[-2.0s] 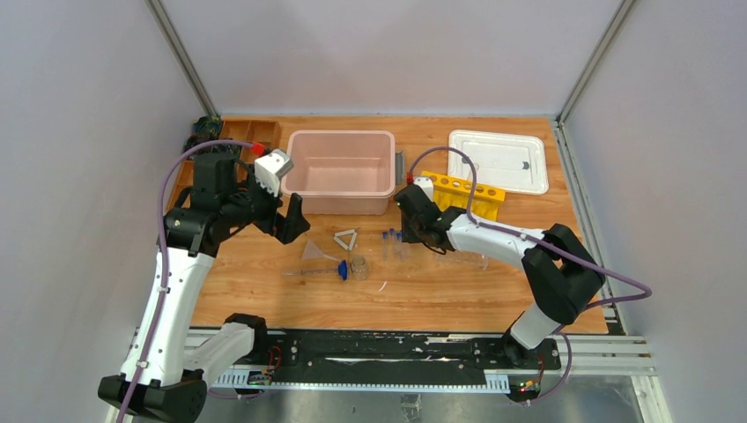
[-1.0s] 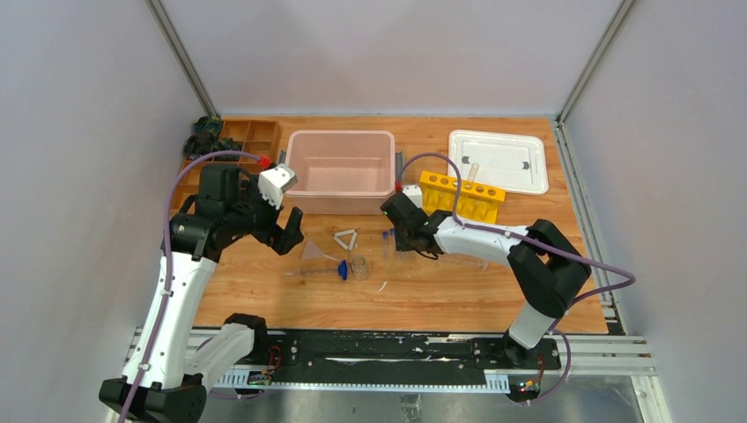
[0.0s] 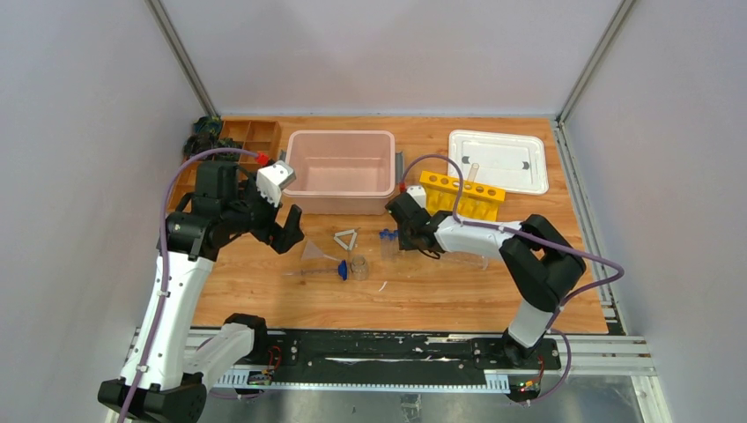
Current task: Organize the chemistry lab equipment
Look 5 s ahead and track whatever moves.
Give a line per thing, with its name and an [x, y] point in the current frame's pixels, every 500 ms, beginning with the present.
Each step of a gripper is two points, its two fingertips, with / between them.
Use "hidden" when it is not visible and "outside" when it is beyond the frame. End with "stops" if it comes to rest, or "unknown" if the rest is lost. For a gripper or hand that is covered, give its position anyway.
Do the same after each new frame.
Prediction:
blue-capped test tube 1: [402, 245] [402, 245] [402, 245] [402, 245] [402, 245] [404, 225] [369, 216] [329, 207] [312, 204] [306, 213] hidden
robot's left gripper: [277, 212]/[304, 235] [277, 211]/[303, 235] [276, 210]/[303, 234] [277, 207]/[303, 230] [276, 206]/[303, 231] [278, 199]/[305, 222] [294, 204]/[317, 224] [315, 208]/[326, 220] [321, 212]/[322, 214] [314, 221]/[316, 224] [311, 222]/[313, 226]
robot's right gripper: [405, 241]/[411, 241] [401, 236]/[408, 235] [404, 239]/[410, 238] [405, 235]/[411, 234] [408, 238]/[409, 238] [402, 216]/[402, 216] [366, 207]/[366, 207] [324, 194]/[324, 194] [308, 193]/[310, 192] [304, 190]/[328, 183] [298, 209]/[311, 205]

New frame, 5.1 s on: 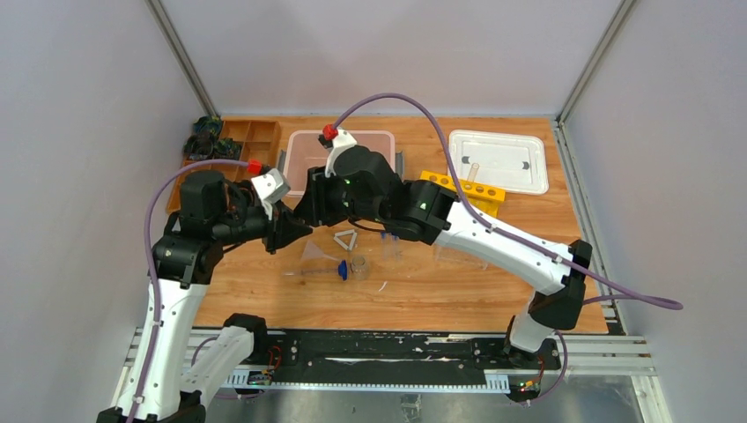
robot's left gripper: [311, 224]/[313, 228] [292, 209]/[315, 237] [279, 211]/[306, 236] stops
robot's right gripper: [297, 209]/[306, 206] [338, 201]/[339, 201] [451, 208]/[452, 208] [453, 221]/[454, 221] [451, 218]/[452, 218] [450, 217]/[451, 217] [446, 224]/[446, 224] [435, 223]/[455, 223] [406, 218]/[415, 218] [395, 245]/[401, 244] [397, 246]/[402, 246]

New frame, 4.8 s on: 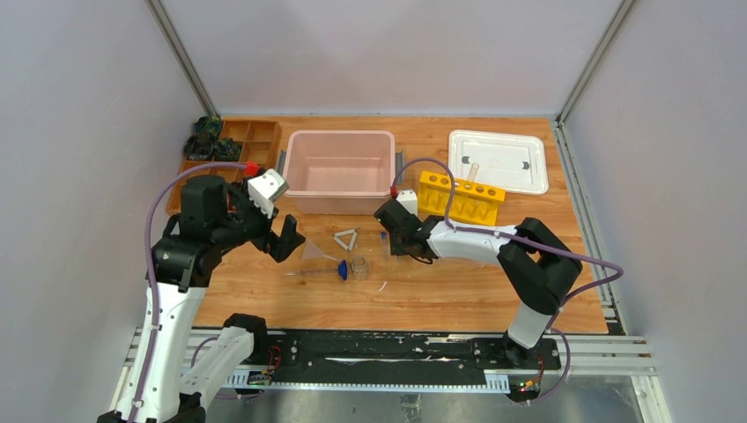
blue-capped test tube 2: [397, 247] [399, 240] [402, 234] [390, 225] [347, 208] [330, 200] [322, 200] hidden hidden [306, 224] [366, 220]
robot's left gripper: [279, 211]/[306, 237] [279, 211]/[306, 237] [280, 212]/[306, 237] [288, 211]/[313, 234] [302, 208]/[322, 227] [315, 208]/[326, 220] [320, 211]/[326, 217] [319, 216]/[320, 218] [309, 222]/[311, 225] [307, 227]/[309, 231] [289, 212]/[313, 239]
robot's right gripper: [396, 246]/[402, 245] [397, 244]/[404, 244] [407, 243]/[407, 243] [393, 222]/[393, 222] [344, 201]/[344, 201] [329, 193]/[329, 193] [319, 193]/[319, 193] [308, 189]/[325, 187] [304, 208]/[319, 204] [308, 211]/[309, 211] [367, 209]/[368, 208]

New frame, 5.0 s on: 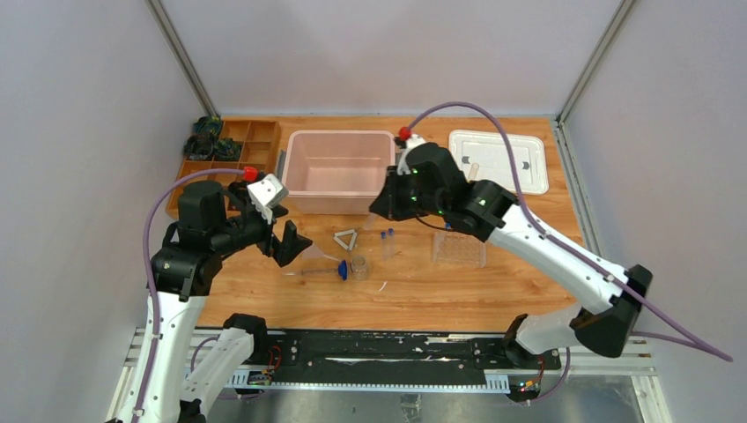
robot's right gripper: [373, 208]/[374, 208] [438, 234]/[439, 234] [450, 246]/[451, 245] [446, 240]/[447, 240] [444, 237]/[445, 237] [447, 238]/[448, 238] [445, 243]/[446, 243] [440, 248]/[451, 246] [431, 226]/[448, 225] [399, 242]/[411, 240] [391, 244]/[402, 242]

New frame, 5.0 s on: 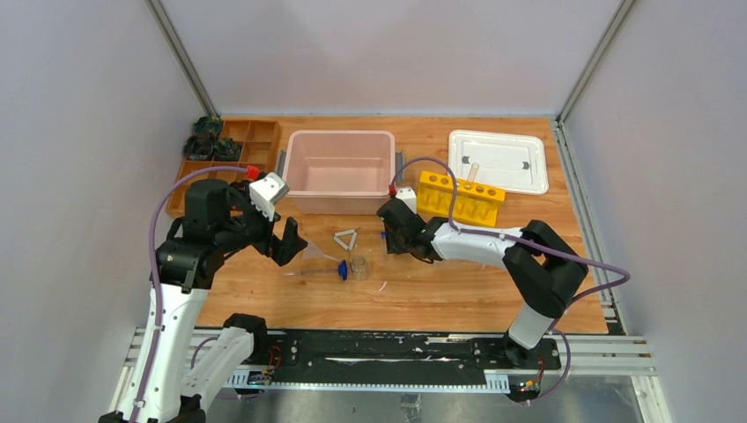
blue-capped test tube 3: hidden hidden hidden [354, 216] [309, 208] [305, 208] [301, 211] hidden hidden hidden hidden
robot's left gripper: [281, 218]/[308, 241] [281, 218]/[307, 242] [281, 217]/[308, 241] [291, 209]/[315, 234] [303, 210]/[319, 226] [309, 216]/[311, 218] [300, 223]/[303, 226] [300, 224]/[303, 227] [293, 218]/[311, 240] [285, 216]/[310, 242] [283, 216]/[309, 242]
robot's right gripper: [390, 243]/[401, 242] [393, 238]/[397, 238] [404, 234]/[404, 234] [352, 209]/[352, 209] [303, 204]/[303, 204] [298, 204]/[307, 201] [301, 200]/[316, 195] [293, 213]/[304, 208] [303, 213]/[305, 212] [419, 195]/[421, 195] [472, 228]/[474, 229]

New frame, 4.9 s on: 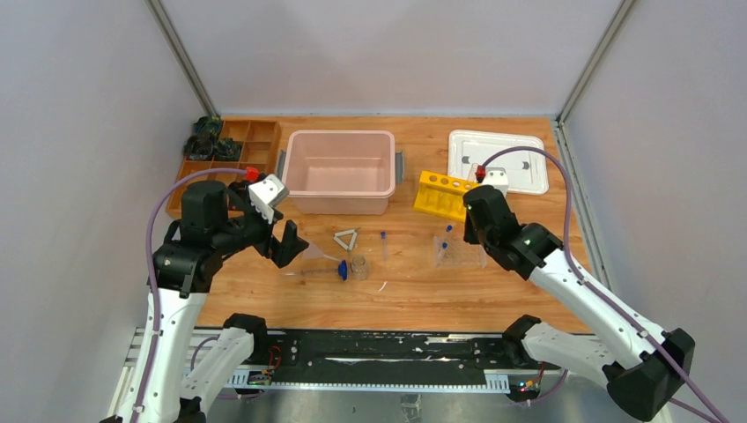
robot's right gripper: [471, 223]/[473, 224] [467, 233]/[469, 233] [464, 230]/[466, 230] [463, 228]/[465, 228] [464, 232]/[466, 232] [462, 234]/[464, 234] [460, 240]/[462, 240] [454, 213]/[471, 214] [390, 223]/[405, 221] [380, 242]/[392, 240] [387, 244]/[387, 244]

